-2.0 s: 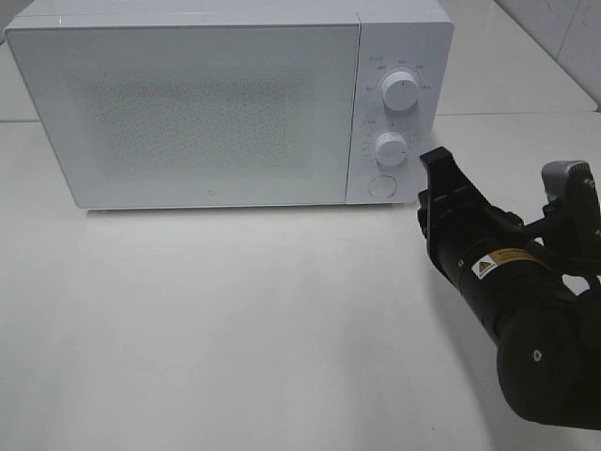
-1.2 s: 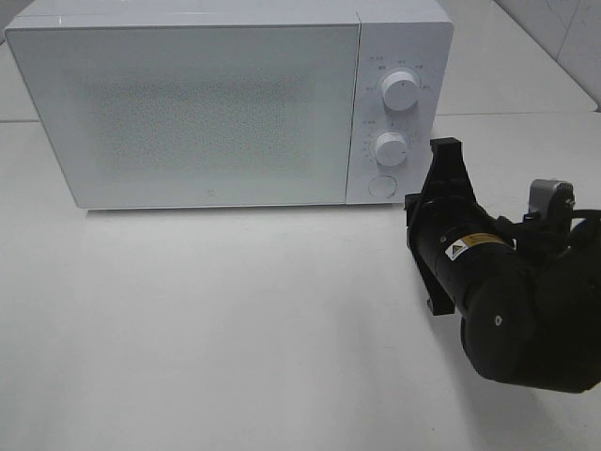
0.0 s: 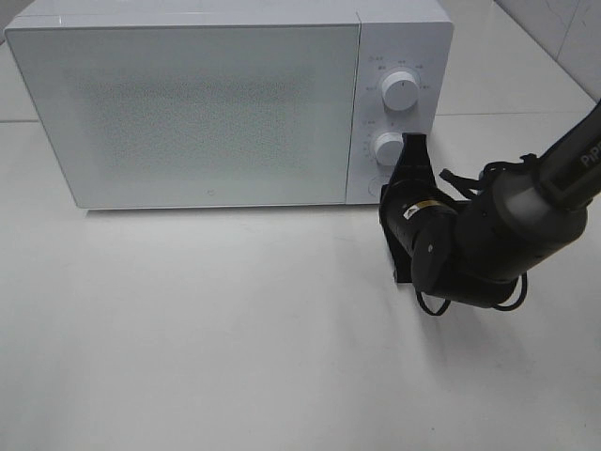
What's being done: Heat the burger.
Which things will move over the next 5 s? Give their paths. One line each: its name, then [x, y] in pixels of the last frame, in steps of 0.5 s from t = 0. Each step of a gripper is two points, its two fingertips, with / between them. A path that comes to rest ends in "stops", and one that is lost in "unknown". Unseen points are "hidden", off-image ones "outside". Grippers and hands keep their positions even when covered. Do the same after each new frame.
white microwave door: [195, 116] [195, 116] [181, 138] [167, 159] [153, 180] [90, 210] [71, 217] stops
right gripper: [393, 190]/[393, 197] [385, 184]/[385, 192] [383, 184]/[383, 191] [381, 183]/[381, 190] [379, 182]/[379, 189] [383, 179]/[383, 187] [378, 184]/[380, 192] [377, 189]/[377, 211] [380, 195]/[375, 238] [383, 201]/[372, 265] [385, 183]/[390, 260]

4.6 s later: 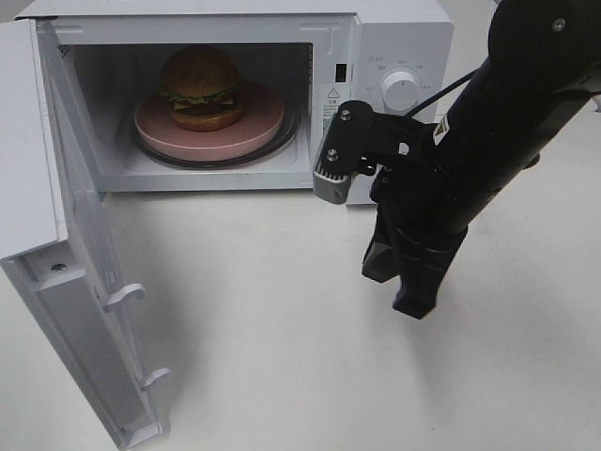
right gripper: [383, 202]/[372, 271] [386, 179]/[394, 258] [379, 156]/[397, 247] [345, 131]/[357, 229] [294, 109]/[304, 199] [255, 100]/[265, 179] [236, 102]/[244, 175] [224, 109]/[231, 175] [219, 125]/[224, 165] [217, 141]/[219, 155] [219, 144]/[220, 154]

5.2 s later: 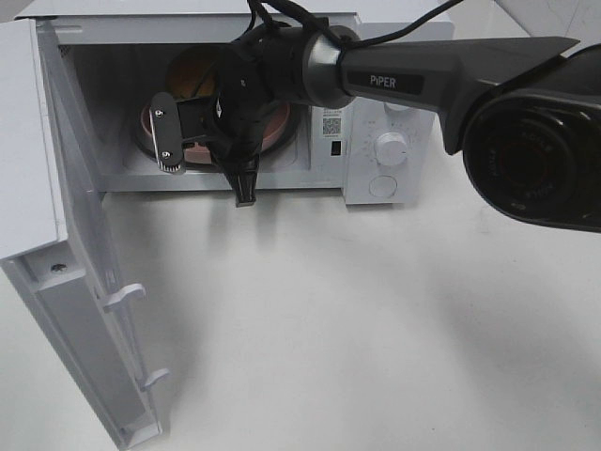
pink plate: [215, 119] [217, 126] [221, 130] [224, 146] [256, 162] [288, 178] [320, 195] [383, 225] [464, 239] [552, 220] [598, 230]
burger: [208, 88] [208, 94] [211, 94] [209, 108] [239, 121] [269, 133] [300, 146] [364, 175] [450, 179] [547, 168] [598, 189]
right gripper: [220, 144]/[221, 154] [226, 152]/[228, 163] [240, 158]/[242, 168] [257, 174]/[259, 185] [300, 192]/[302, 204] [342, 210]/[345, 222] [385, 227]/[388, 241] [458, 263]/[461, 277] [556, 276]/[559, 290] [599, 256]/[599, 270] [599, 273]/[599, 286]

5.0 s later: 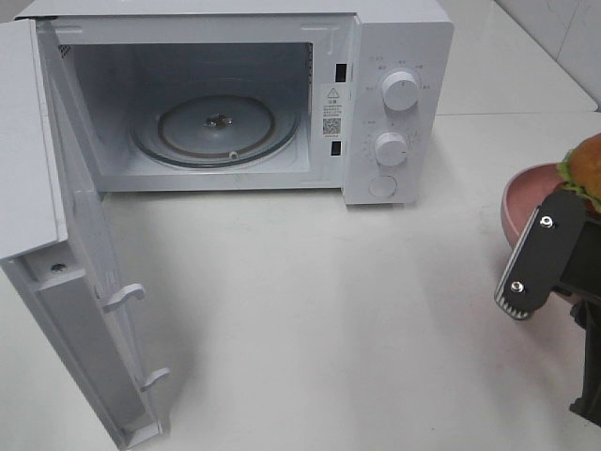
pink plate: [599, 230] [599, 271] [599, 302] [599, 315] stops
right gripper: [599, 274]/[599, 288] [598, 303]/[598, 314] [589, 325]/[585, 336] [587, 330]/[579, 346] [591, 322]/[572, 349] [593, 300]/[550, 338] [592, 271]/[528, 326] [599, 264]/[560, 318] [599, 271]/[582, 309] outside outside

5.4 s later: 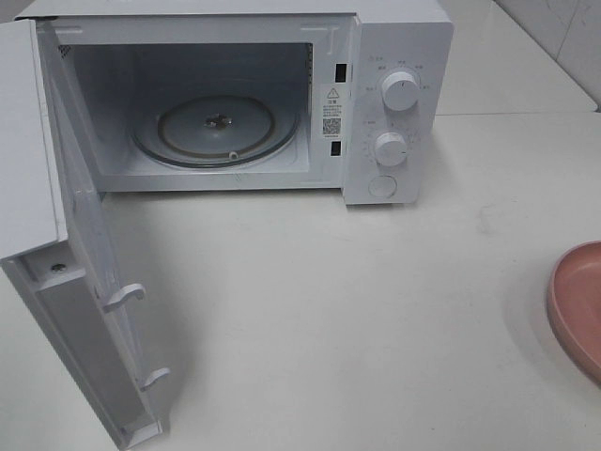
white microwave door: [68, 218] [68, 218] [68, 218] [68, 218] [68, 218] [68, 218] [68, 218] [68, 218] [68, 218] [131, 189] [175, 155]
left gripper: outside outside outside outside outside outside outside outside outside [105, 161]/[112, 166] [141, 151]/[148, 156]

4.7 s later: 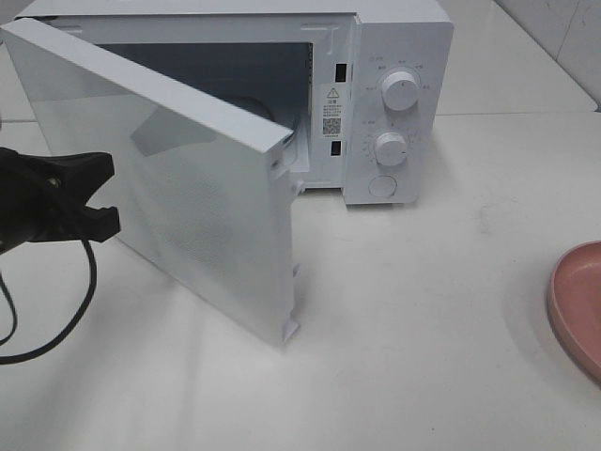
white microwave door: [163, 174] [182, 142] [194, 122] [194, 120] stops
left gripper: [105, 161]/[112, 166] [164, 145]/[172, 149] [217, 129]/[226, 132] [261, 113]/[270, 116] [289, 103]/[298, 106] [293, 103]/[303, 105] [282, 123]/[292, 126] [261, 156]/[271, 160] [239, 190]/[250, 194] [90, 186]/[96, 191] outside

